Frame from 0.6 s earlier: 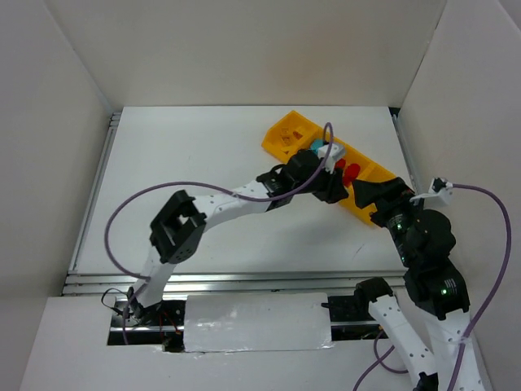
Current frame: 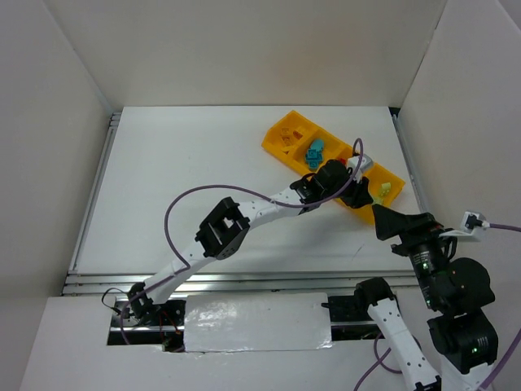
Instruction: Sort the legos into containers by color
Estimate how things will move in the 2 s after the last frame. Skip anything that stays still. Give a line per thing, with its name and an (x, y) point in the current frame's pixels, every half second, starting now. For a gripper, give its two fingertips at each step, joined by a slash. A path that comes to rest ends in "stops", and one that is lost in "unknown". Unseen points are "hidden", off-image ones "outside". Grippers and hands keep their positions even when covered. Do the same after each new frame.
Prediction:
robot's left gripper: (365, 194)/(371, 201) (364, 183)/(380, 197) (341, 140)/(365, 152) (174, 150)/(208, 144) (88, 218)/(122, 204)
robot's right gripper: (376, 202)/(395, 213) (373, 207)/(394, 217) (376, 210)/(400, 213) (386, 203)/(417, 206) (408, 228)/(439, 231)

